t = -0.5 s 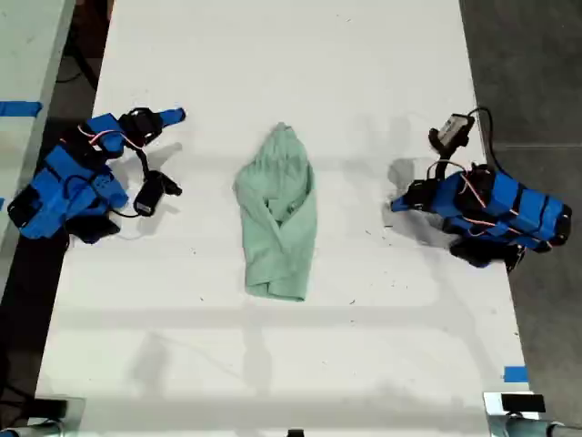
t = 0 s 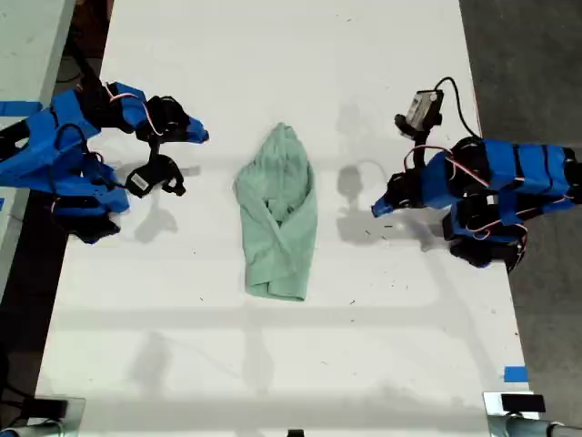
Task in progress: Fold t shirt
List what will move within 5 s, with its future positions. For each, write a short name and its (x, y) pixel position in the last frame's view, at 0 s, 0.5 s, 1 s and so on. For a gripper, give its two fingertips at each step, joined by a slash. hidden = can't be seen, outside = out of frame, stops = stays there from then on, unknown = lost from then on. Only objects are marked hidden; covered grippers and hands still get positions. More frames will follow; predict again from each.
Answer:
green t-shirt: (277, 216) (277, 216) (277, 216) (278, 220) (279, 227) (280, 234) (280, 208) (281, 190) stops
robot's left gripper: (209, 131)/(209, 131) (240, 176)/(240, 176) (245, 248)/(247, 248) (249, 265)/(262, 267) (270, 276)/(271, 276) (269, 287)/(269, 287) (268, 233)/(269, 233) (267, 148)/(277, 146) (223, 90)/(237, 82) (172, 99)/(172, 99) (208, 152)/(208, 152)
robot's right gripper: (370, 208)/(371, 209) (335, 228)/(335, 228) (312, 259)/(317, 259) (311, 265)/(326, 264) (301, 268)/(315, 267) (308, 283)/(309, 283) (297, 238)/(299, 238) (307, 166)/(330, 163) (350, 124)/(376, 126) (390, 165)/(397, 165) (384, 214)/(385, 213)

